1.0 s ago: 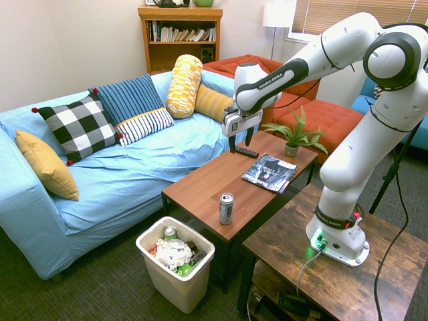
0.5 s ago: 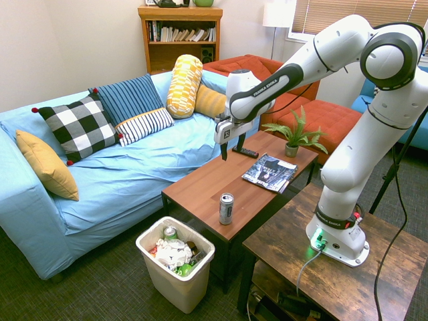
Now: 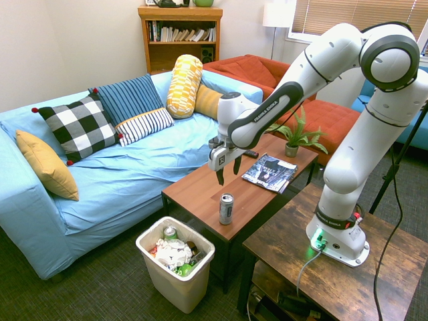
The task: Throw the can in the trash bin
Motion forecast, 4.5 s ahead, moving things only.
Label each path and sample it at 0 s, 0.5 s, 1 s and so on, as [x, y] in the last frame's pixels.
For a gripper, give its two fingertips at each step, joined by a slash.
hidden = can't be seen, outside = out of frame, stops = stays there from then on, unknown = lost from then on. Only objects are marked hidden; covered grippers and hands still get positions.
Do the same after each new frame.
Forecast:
silver drink can: [226, 209] [226, 209] [226, 209] [226, 209] [222, 206] [217, 202] [206, 200] [176, 203] [171, 212] [167, 219]
robot gripper: [221, 185]/[235, 174] [219, 197]/[234, 186] [219, 203]/[233, 192] [219, 209]/[233, 198] [216, 207]/[228, 197] [213, 205]/[224, 195] [203, 204]/[212, 195] [173, 207]/[182, 197] [168, 210]/[177, 199] [165, 212]/[174, 201]

